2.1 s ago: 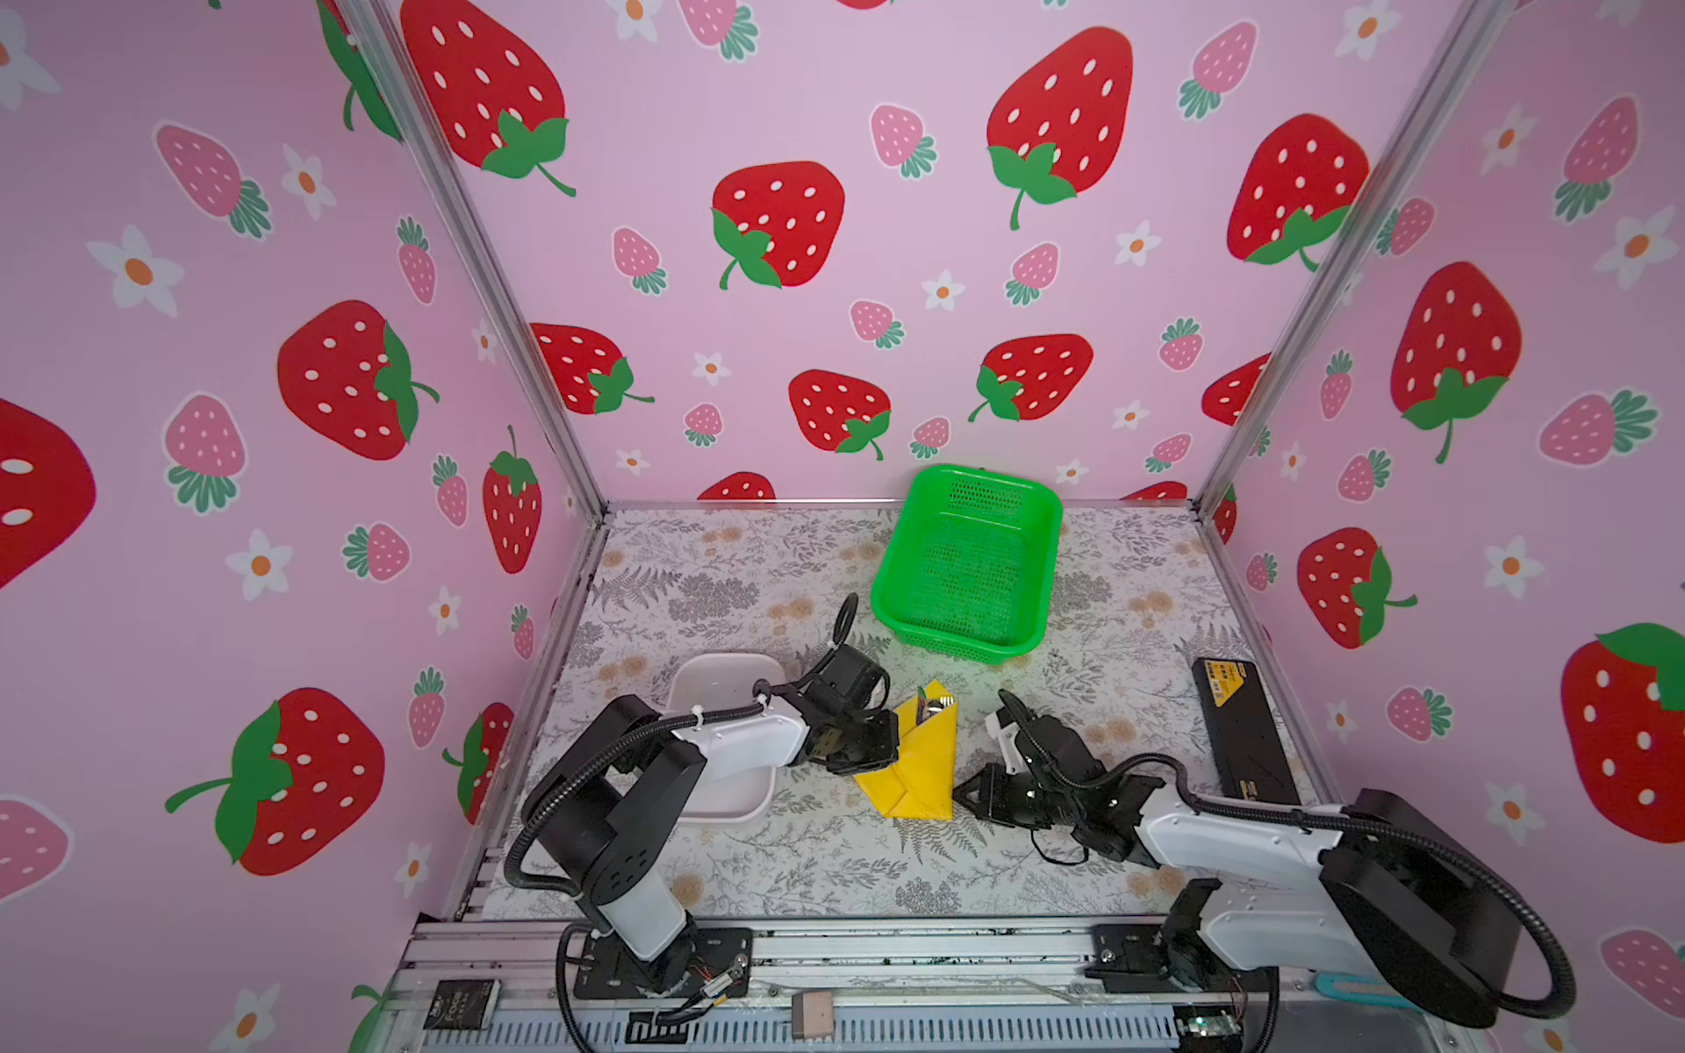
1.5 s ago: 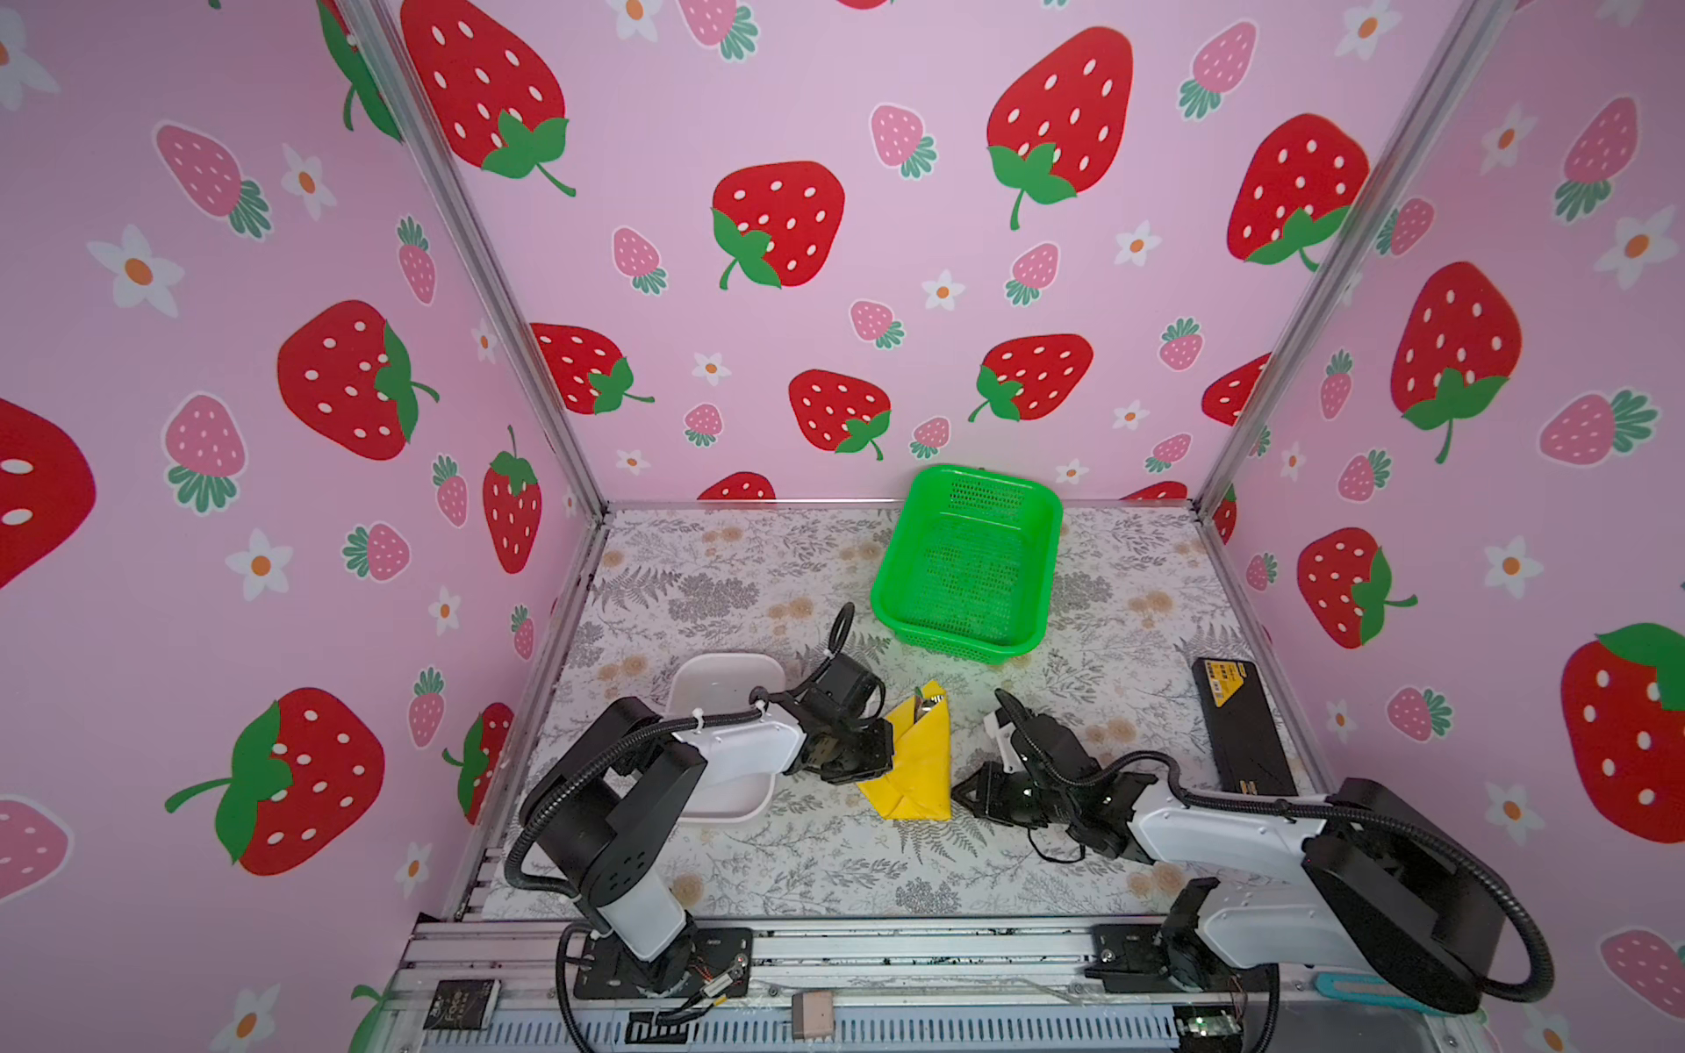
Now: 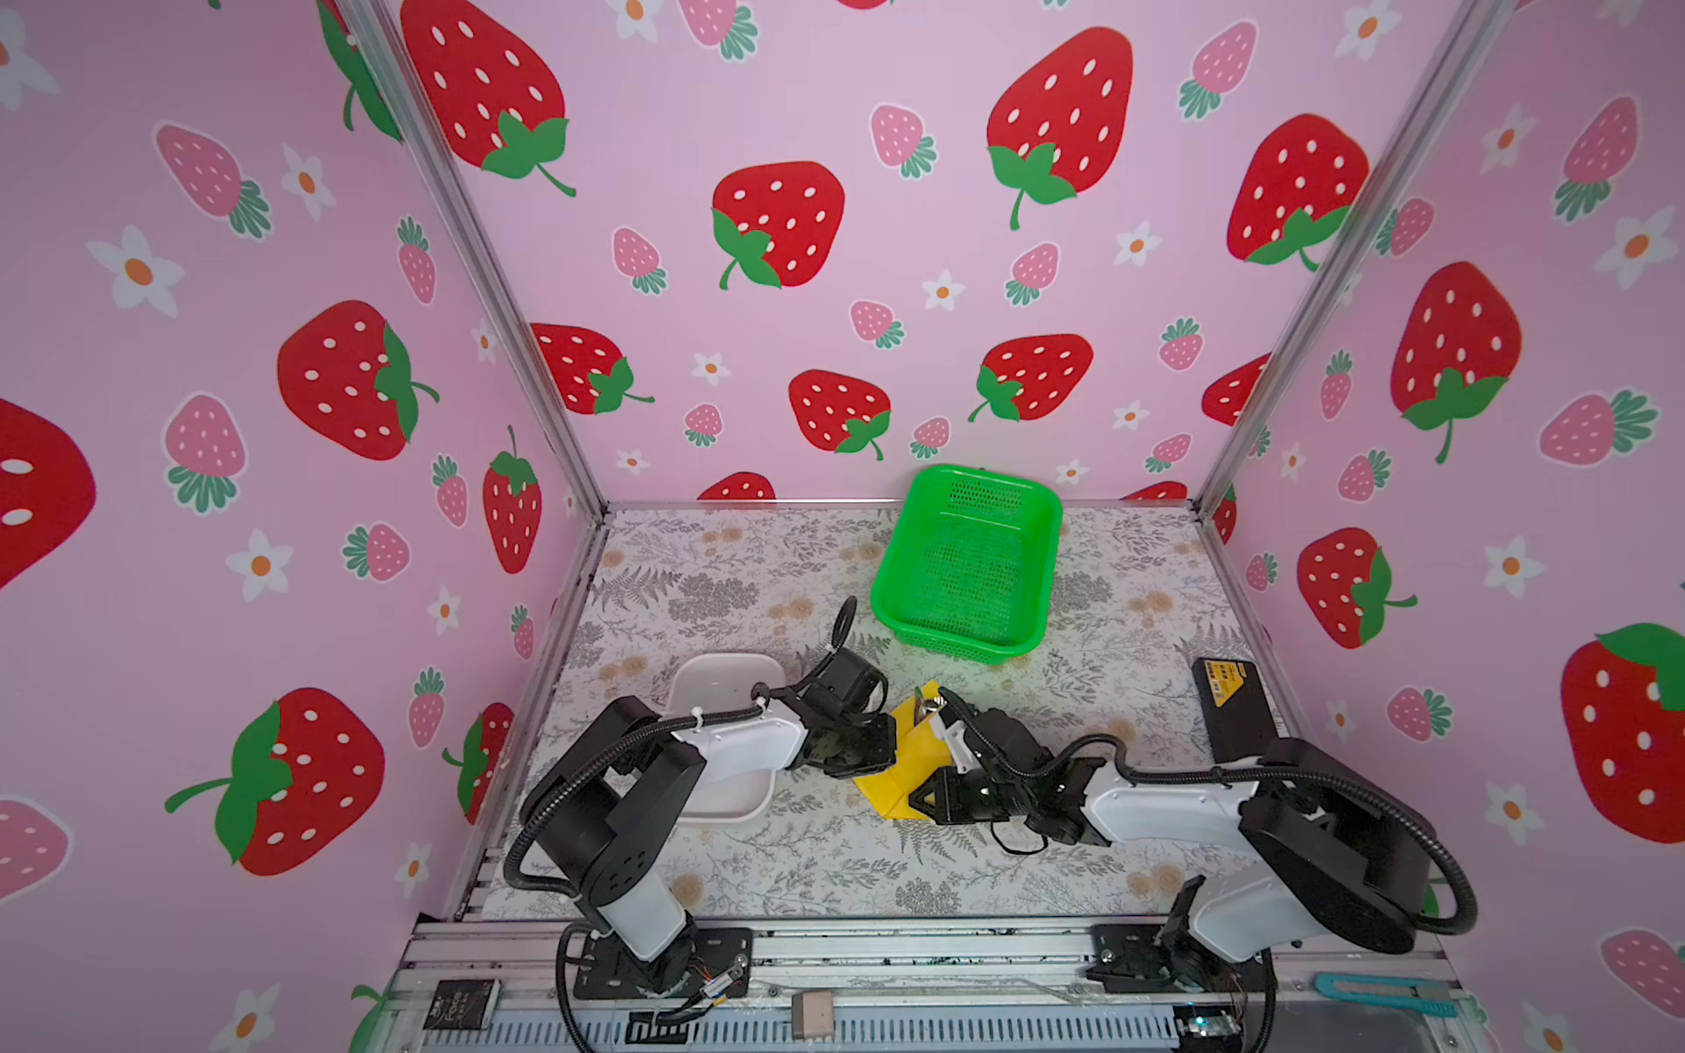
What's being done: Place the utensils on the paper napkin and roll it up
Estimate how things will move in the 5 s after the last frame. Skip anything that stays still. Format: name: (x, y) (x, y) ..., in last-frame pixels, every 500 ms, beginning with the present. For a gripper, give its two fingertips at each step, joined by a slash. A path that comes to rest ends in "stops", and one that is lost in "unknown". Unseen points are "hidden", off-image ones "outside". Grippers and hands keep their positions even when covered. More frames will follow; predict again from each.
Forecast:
left gripper: (890, 766)/(893, 753) (890, 766)/(893, 753) (887, 760)/(890, 750) (866, 759)/(868, 748) (863, 760)/(866, 750) (864, 756)/(866, 746) (877, 745)/(877, 736) (911, 738)/(911, 730) (923, 740)/(923, 732) (931, 742)/(931, 734) (944, 743)/(944, 736)

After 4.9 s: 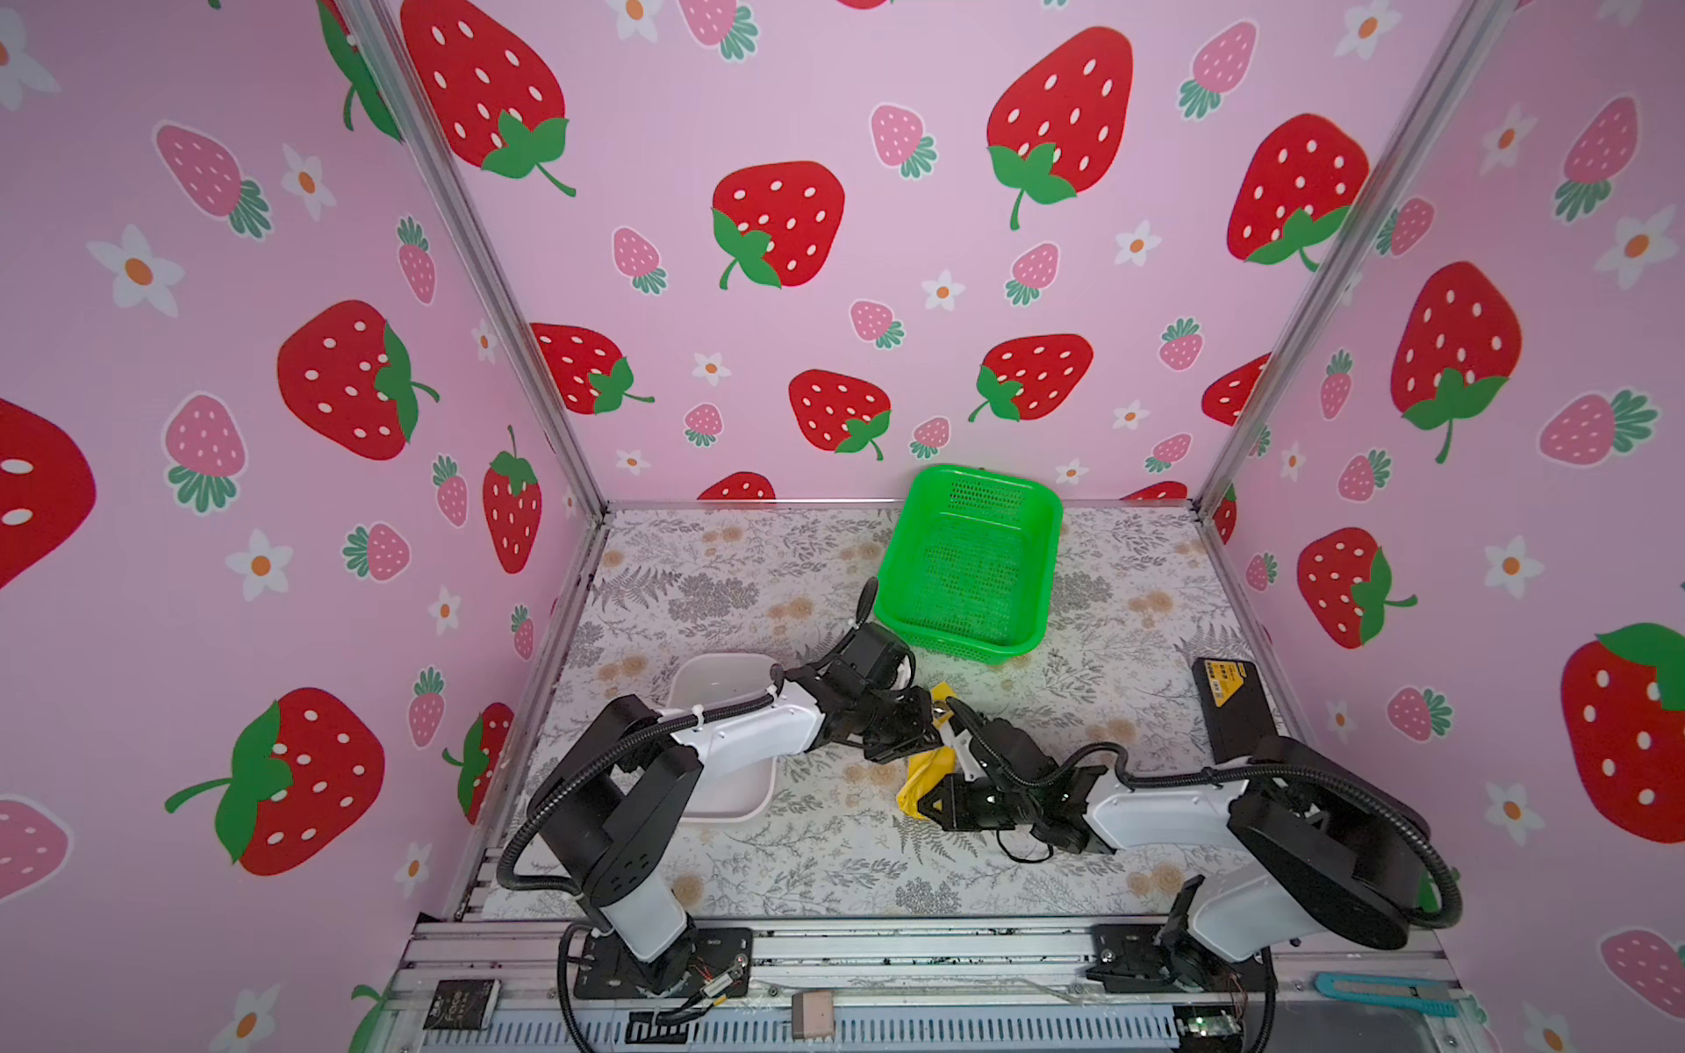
left gripper: (943, 742)/(943, 734) (951, 747)/(951, 740) (959, 745)/(959, 737) (963, 745)/(963, 737) (976, 751)/(976, 743) (982, 753)/(982, 745) (982, 753)/(982, 745) (982, 753)/(982, 745) (979, 750)/(984, 741) (958, 746)/(978, 731) (929, 777)/(934, 764)
right gripper: (916, 803)/(922, 811) (921, 803)/(926, 810) (945, 798)/(950, 805) (941, 795)/(946, 803) (940, 799)/(945, 807) (945, 796)/(952, 806) (947, 788)/(955, 800) stops

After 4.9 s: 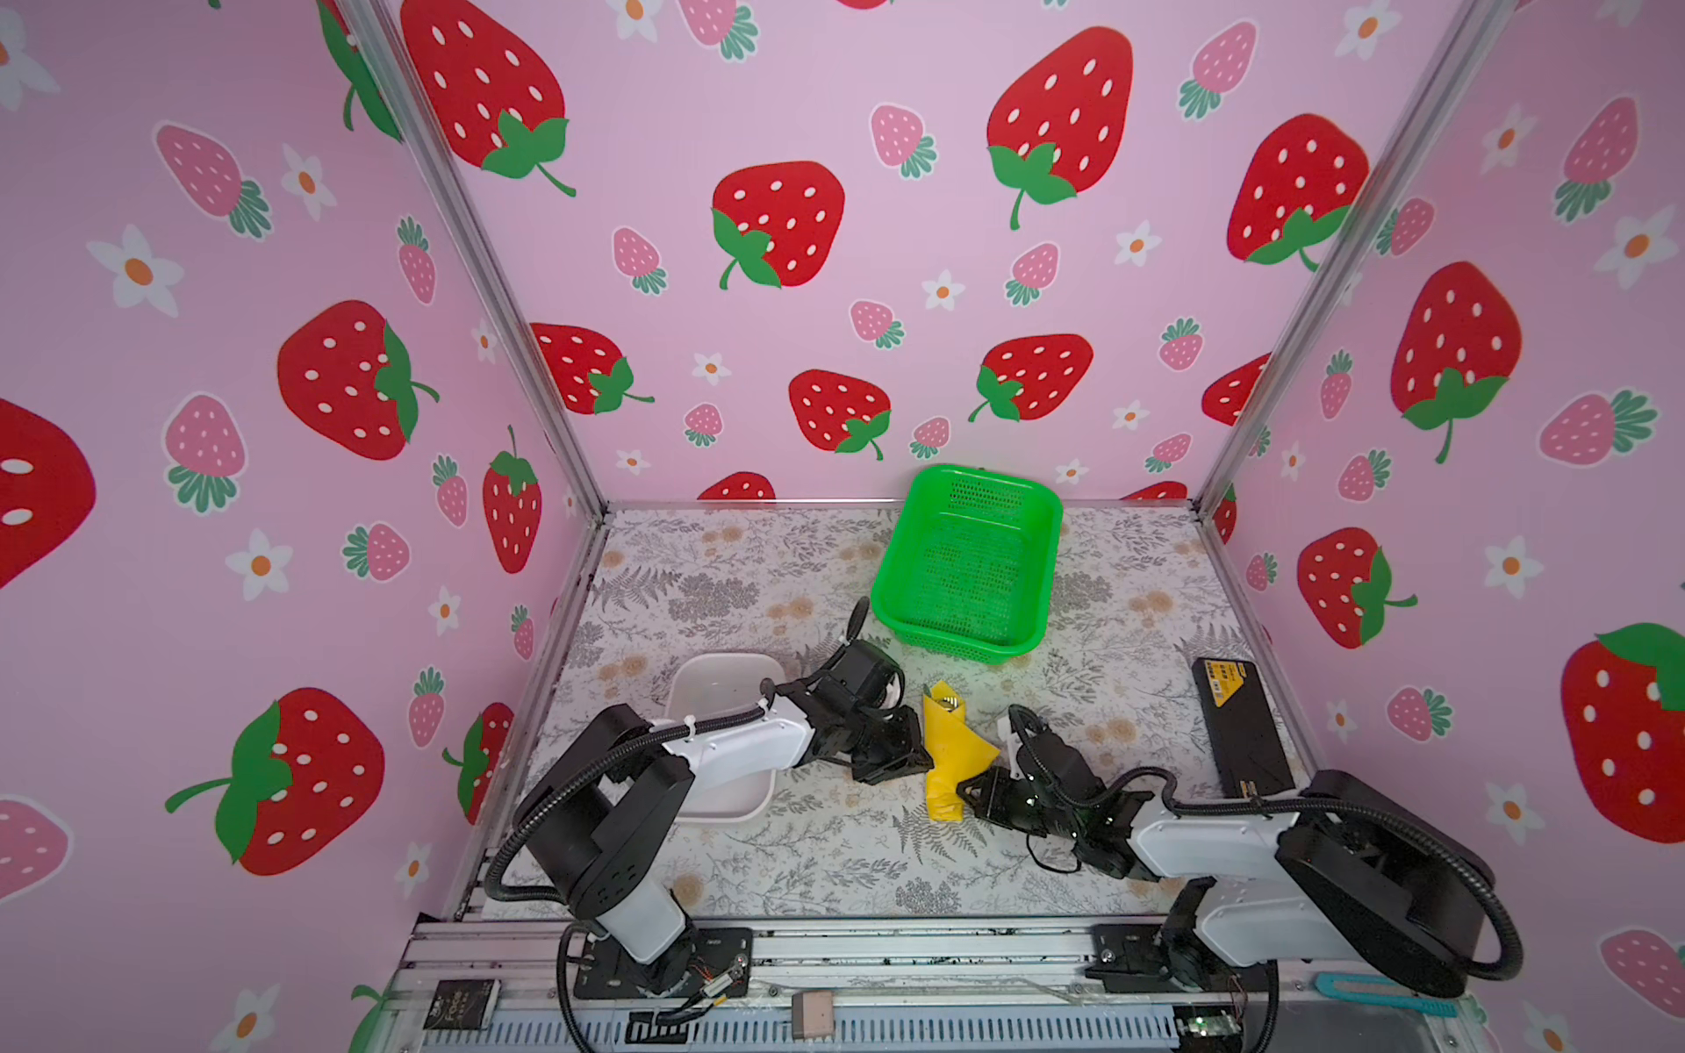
left gripper: (927, 771)/(932, 758) (936, 798)/(941, 785) (948, 815)/(953, 803) (942, 789)/(947, 776) (934, 807)/(939, 796) (936, 818)/(942, 807) (933, 787)/(938, 777) (939, 779)/(944, 768) (947, 779)/(952, 767) (951, 770)/(956, 758) (948, 761)/(953, 750)

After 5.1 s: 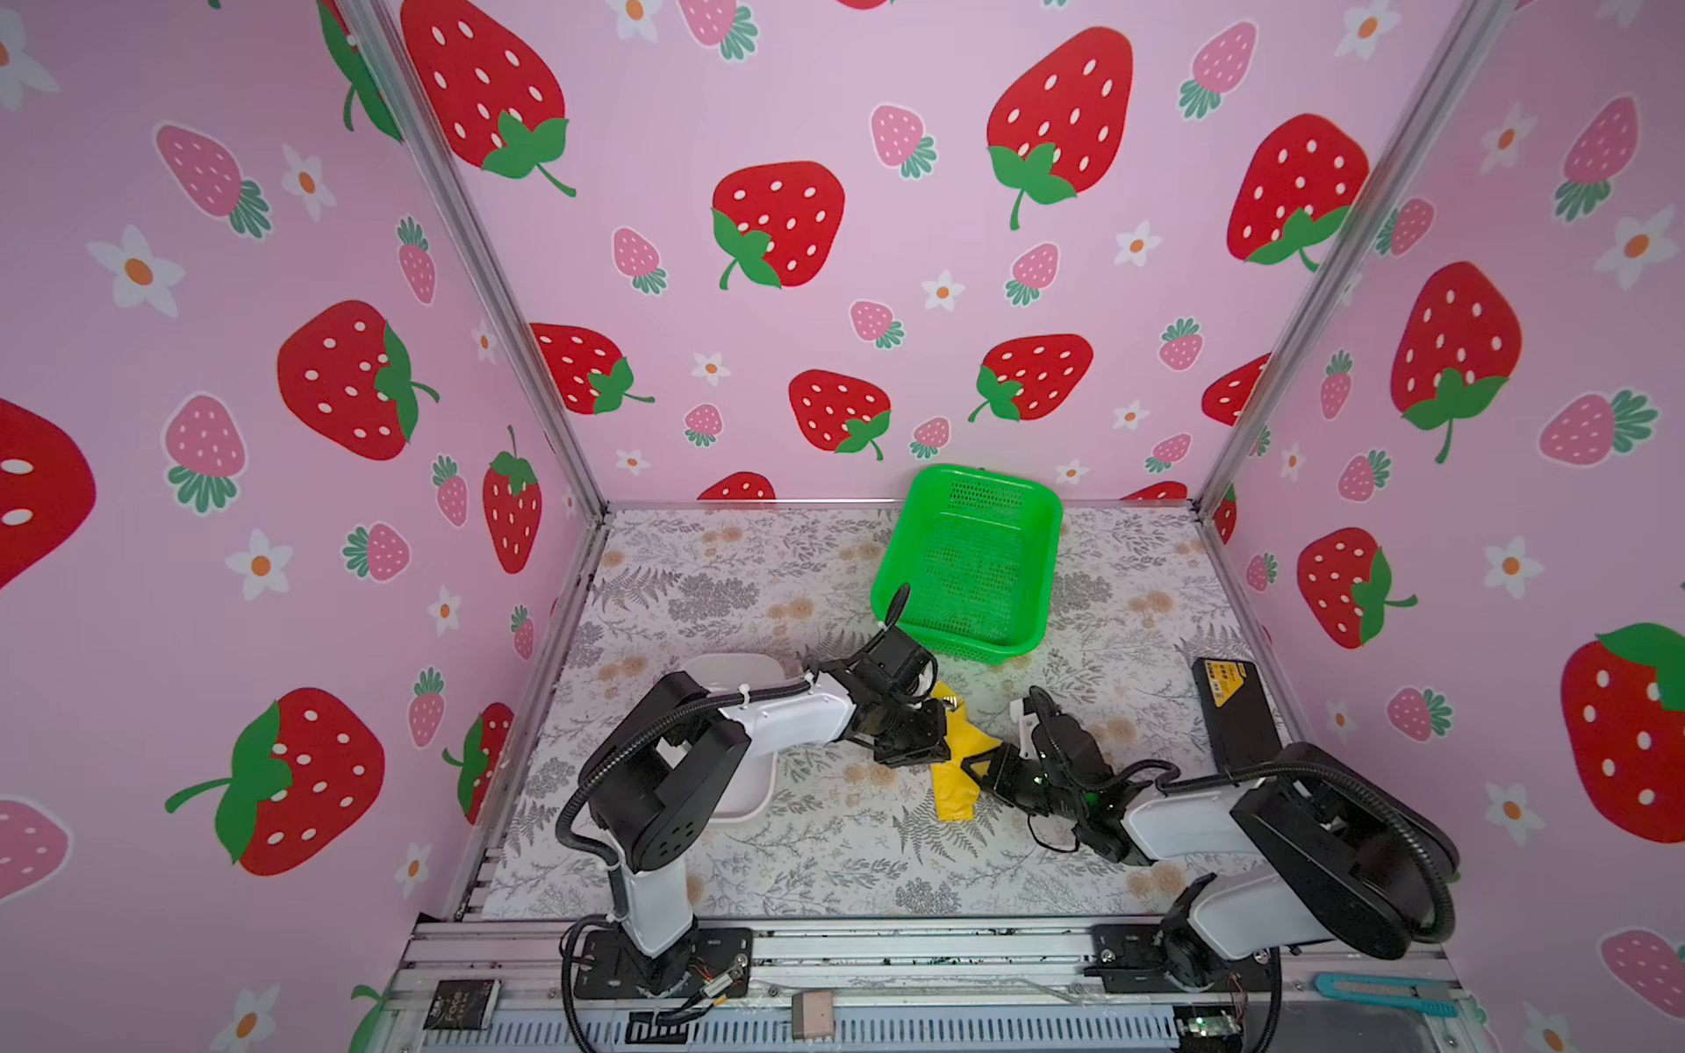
yellow paper napkin: (956, 753) (956, 753) (955, 753) (953, 752) (951, 749) (954, 741) (960, 724) (970, 683) (969, 666) (965, 657) (964, 653)
metal fork: (953, 750) (953, 750) (952, 750) (950, 750) (948, 747) (951, 738) (955, 719) (962, 678) (961, 661) (957, 651) (956, 648)
metal spoon: (951, 750) (951, 750) (950, 750) (947, 750) (946, 747) (949, 738) (953, 719) (959, 678) (958, 661) (954, 651) (953, 648)
left gripper: (945, 763)/(951, 753) (943, 770)/(948, 759) (942, 771)/(947, 761) (938, 768)/(944, 757) (923, 750)/(929, 739) (888, 734)/(896, 721) (892, 718)/(900, 705) (923, 684)/(928, 671) (942, 665)/(943, 654) (957, 651)/(954, 642) (966, 645)/(961, 637)
right gripper: (958, 761)/(969, 774) (957, 759)/(967, 773) (951, 754)/(960, 769) (943, 751)/(953, 763) (945, 754)/(953, 762) (946, 747)/(954, 755) (952, 729)/(958, 737) (959, 692)/(965, 700) (958, 678)/(963, 685) (954, 669)/(960, 675) (953, 663)/(958, 671)

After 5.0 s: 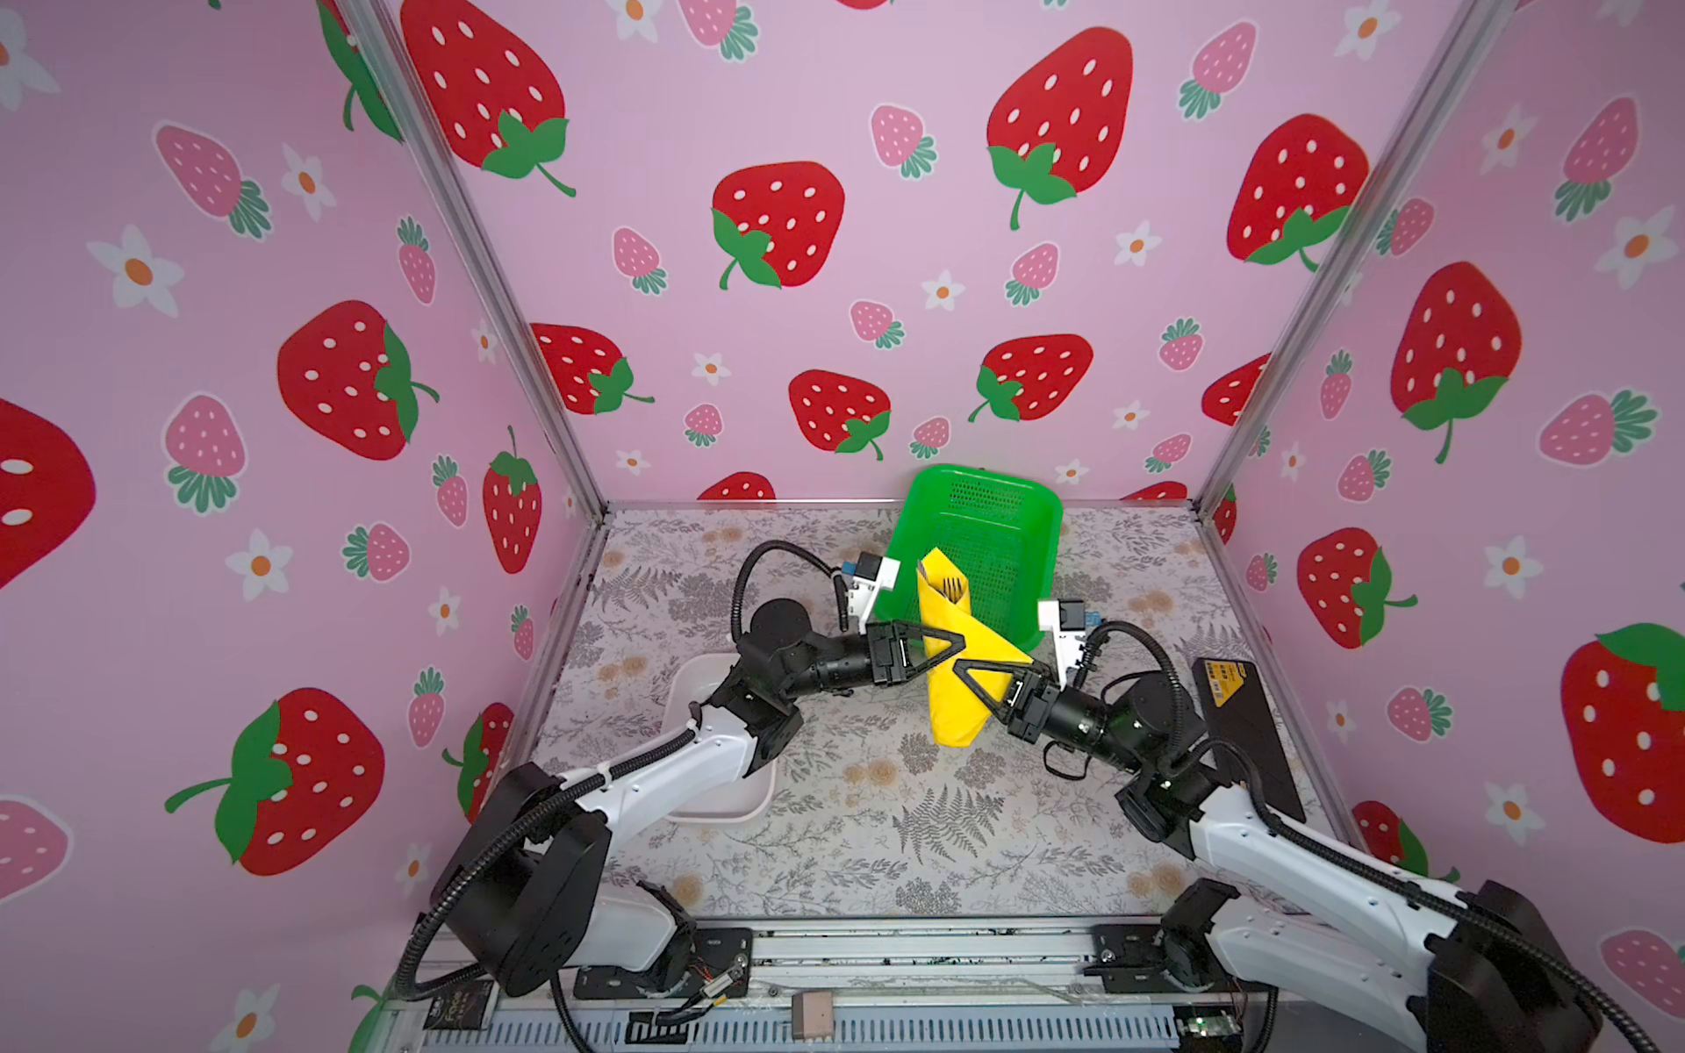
right gripper: (953, 663)/(958, 671) (953, 662)/(958, 669) (953, 661)/(958, 669) (953, 661)/(958, 669) (953, 661)/(958, 669) (958, 658)/(966, 671) (993, 648)/(1001, 663) (1043, 616)/(1043, 632) (972, 647)/(979, 660) (952, 653)/(958, 666) (951, 647)/(956, 660)

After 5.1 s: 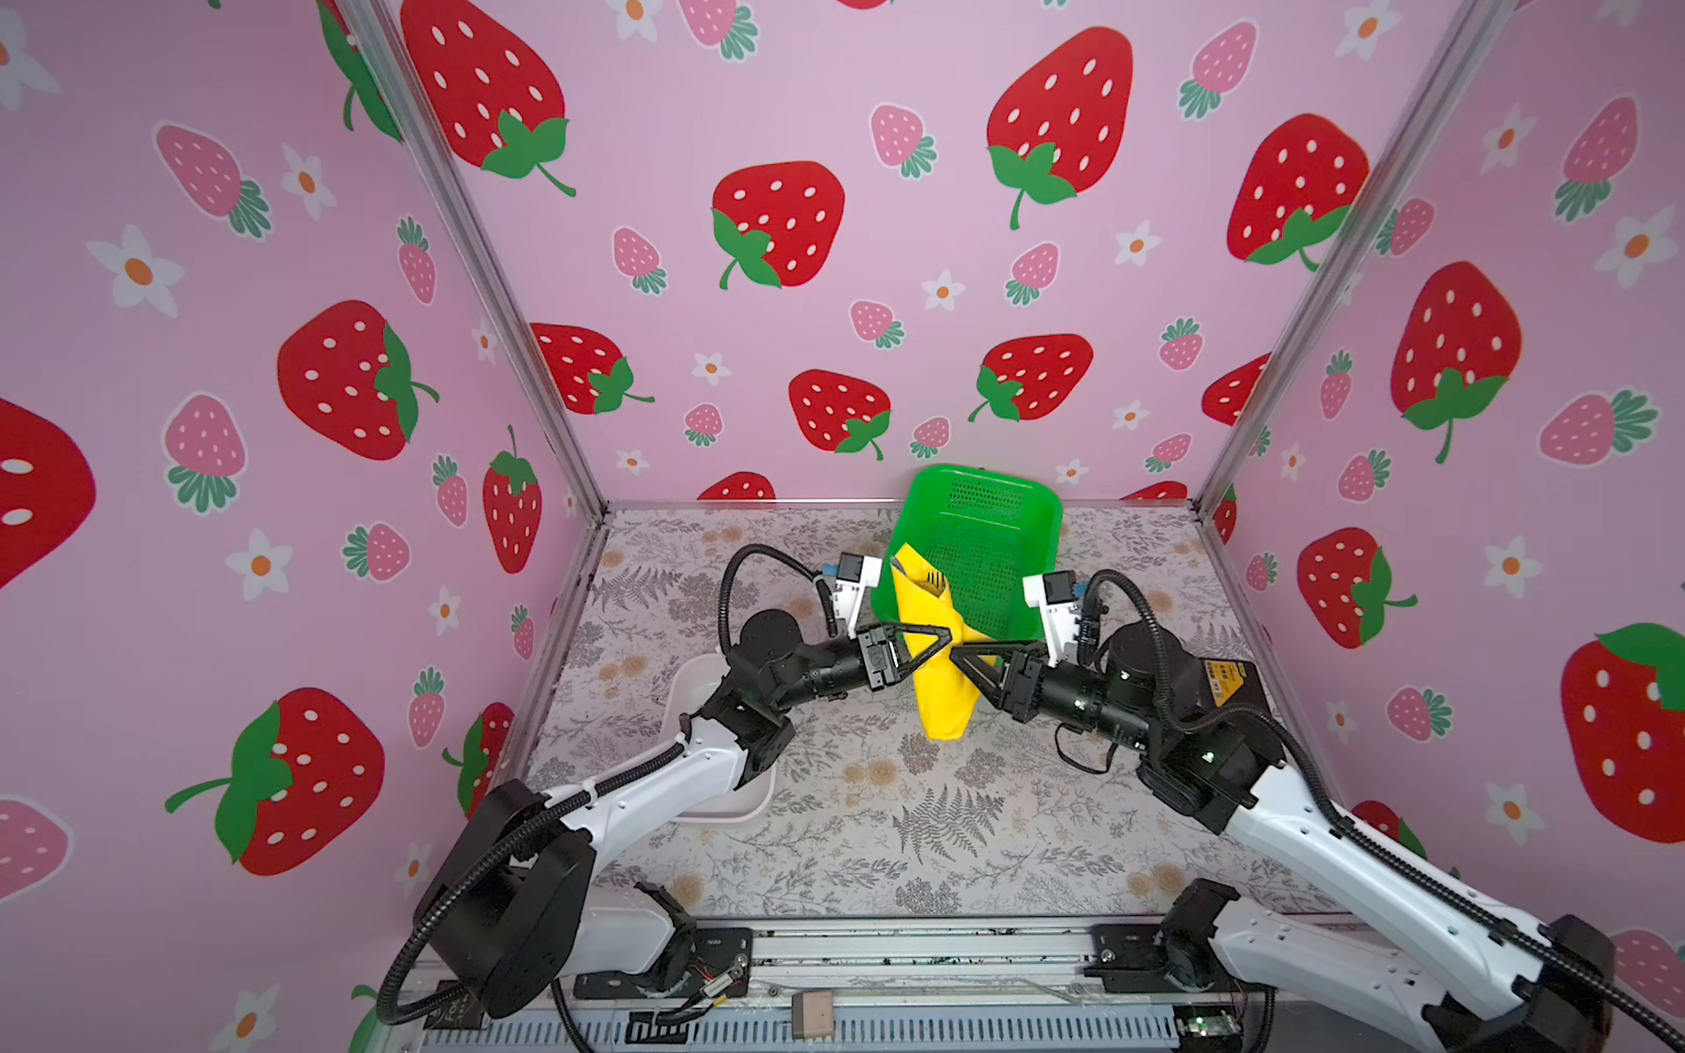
right gripper: (951, 645)/(956, 658) (955, 656)/(960, 668) (960, 666)/(965, 677) (967, 662)/(973, 673) (949, 664)/(952, 675) (942, 670)/(946, 680) (930, 677)/(938, 685) (922, 679)/(929, 687) stops

